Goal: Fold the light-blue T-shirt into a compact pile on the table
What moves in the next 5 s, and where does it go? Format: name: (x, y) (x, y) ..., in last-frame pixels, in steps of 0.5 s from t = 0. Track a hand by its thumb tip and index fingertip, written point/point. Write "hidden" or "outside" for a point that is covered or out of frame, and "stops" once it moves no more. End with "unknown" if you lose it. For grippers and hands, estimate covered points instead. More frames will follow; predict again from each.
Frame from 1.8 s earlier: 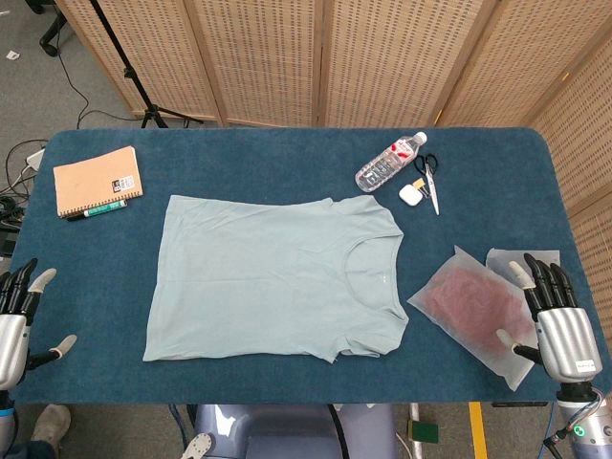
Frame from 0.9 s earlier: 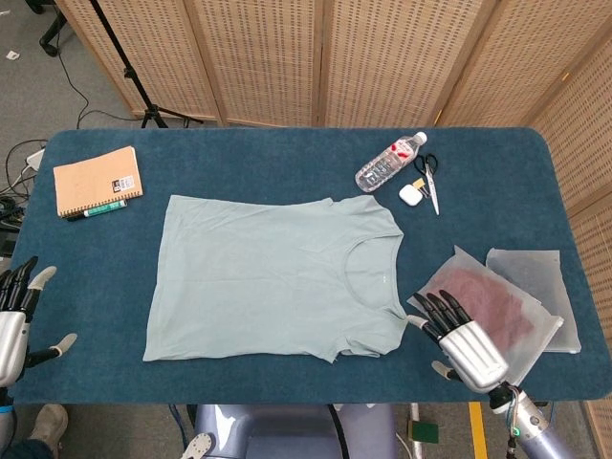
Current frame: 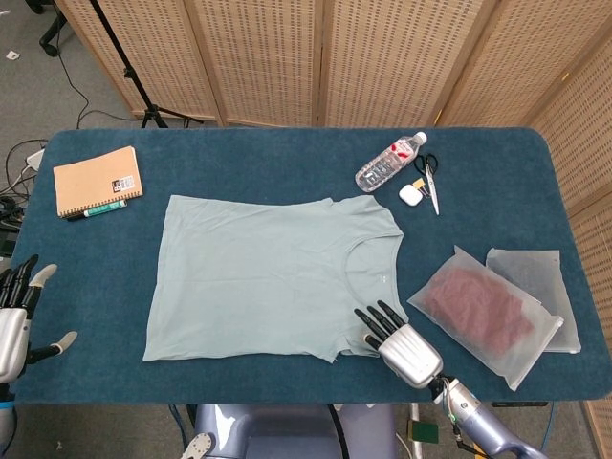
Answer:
light-blue T-shirt: (274, 279) (274, 279) (274, 279) (274, 279) (274, 279) (274, 279) (274, 279) (274, 279) (274, 279) (274, 280) (274, 297)
left robot hand: (75, 334)/(55, 267) (77, 334)/(57, 267) (81, 334)/(64, 268) (105, 342)/(104, 280) (146, 360)/(151, 329) (151, 363)/(154, 345) (151, 366)/(154, 348) (153, 360)/(155, 350) (152, 359)/(154, 351) (152, 361)/(153, 355) (147, 384)/(149, 378)
right robot hand: (380, 353)/(365, 338) (378, 353)/(366, 338) (377, 352)/(367, 341) (376, 351)/(368, 342) (378, 349)/(370, 340) (379, 348)/(371, 338) (380, 347)/(372, 337) (381, 346)/(373, 336) (381, 347)/(372, 337) (378, 351)/(370, 342) (365, 387)/(357, 381)

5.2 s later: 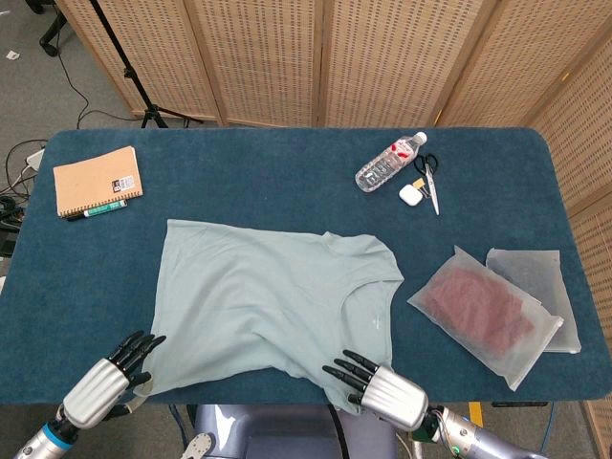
light-blue T-shirt: (274, 308) (274, 334) (273, 326) (274, 303) (275, 296) stops
left robot hand: (143, 396)/(146, 390) (134, 426)/(137, 421) (140, 381)/(143, 374) (142, 313)/(143, 304) (151, 273)/(152, 264) (156, 259)/(158, 246) (161, 252)/(164, 226) (162, 251)/(164, 212) (158, 253)/(161, 209) (155, 254)/(158, 209) (141, 262)/(143, 217)
right robot hand: (360, 407)/(351, 402) (361, 442)/(353, 436) (374, 383)/(365, 376) (392, 315)/(385, 305) (390, 288)/(384, 277) (381, 276)/(375, 265) (376, 271)/(370, 260) (379, 267)/(373, 257) (389, 269)/(384, 256) (394, 262)/(382, 229) (414, 282)/(408, 220)

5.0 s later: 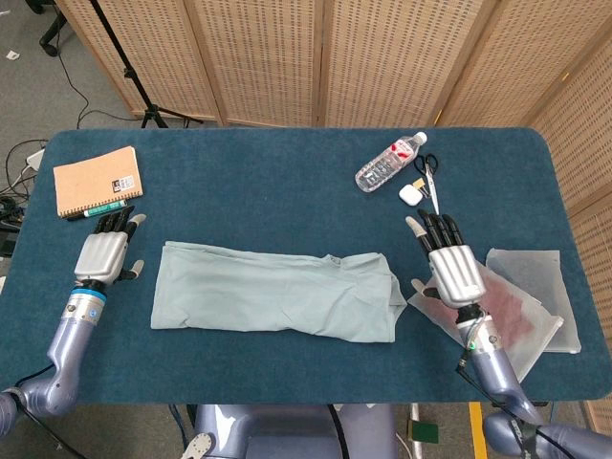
light-blue T-shirt: (277, 292) (277, 292) (277, 292) (277, 292) (277, 292) (277, 292) (277, 292) (276, 291) (243, 282) (186, 273) (174, 271)
left robot hand: (141, 262)/(143, 217) (141, 266)/(146, 225) (159, 259)/(165, 231) (162, 256)/(167, 236) (166, 255)/(169, 240) (168, 253)/(171, 242) (169, 251)/(171, 242) (162, 248)/(164, 239) (120, 242)/(121, 233) (58, 238)/(59, 229) (62, 241)/(62, 231)
right robot hand: (414, 282)/(408, 220) (448, 322)/(448, 259) (456, 325)/(460, 262) (456, 325)/(460, 261) (457, 324)/(460, 260) (457, 324)/(460, 260) (456, 324)/(460, 260) (455, 325)/(458, 261) (454, 327)/(455, 263) stops

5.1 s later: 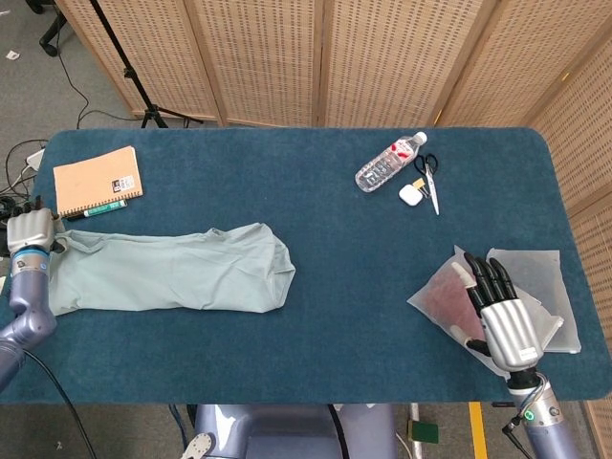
light-blue T-shirt: (172, 271) (190, 271) (212, 271) (224, 270) (225, 269) stops
left robot hand: (63, 241)/(62, 231) (120, 238)/(123, 227) (176, 234)/(179, 223) (217, 231)/(220, 221) (238, 232)/(241, 222) (255, 237)/(259, 226) (264, 239)/(267, 229) (267, 240)/(270, 208) (243, 258)/(255, 212) (208, 286)/(231, 236) (207, 289)/(229, 242)
right robot hand: (453, 328)/(454, 264) (457, 327)/(459, 262) (458, 325)/(462, 260) (460, 323)/(465, 258) (462, 322)/(469, 256) (465, 320)/(471, 254) (465, 320)/(472, 254) (465, 321)/(472, 255) (462, 324)/(468, 259) (458, 327)/(462, 262) (460, 327)/(464, 261)

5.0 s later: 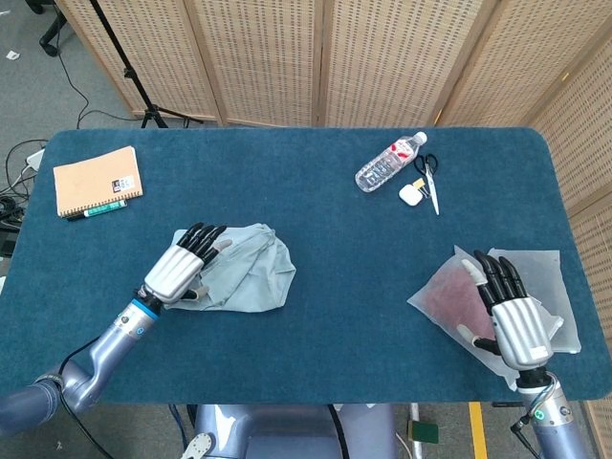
left robot hand: (207, 289)/(229, 242) (198, 279)/(218, 237) (189, 281)/(210, 241) (192, 286)/(215, 250) (198, 288)/(223, 257) (203, 292)/(229, 264) (208, 291)/(228, 273) (215, 291)/(231, 278) (236, 297)/(252, 287) (262, 303)/(279, 300) (275, 305)/(299, 296)

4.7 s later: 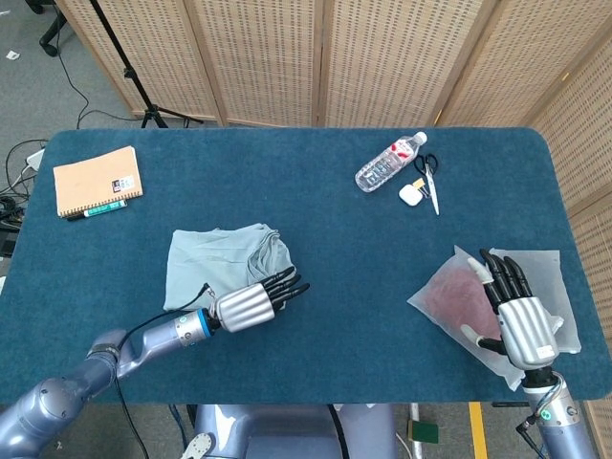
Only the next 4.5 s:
left robot hand: (270, 304)/(285, 305) (279, 305)/(308, 291) (262, 283)/(284, 263) (257, 267)/(275, 242) (272, 262)/(292, 234) (286, 263)/(308, 233) (292, 262)/(317, 232) (294, 257)/(322, 227) (291, 244)/(319, 209) (257, 239)/(275, 188)

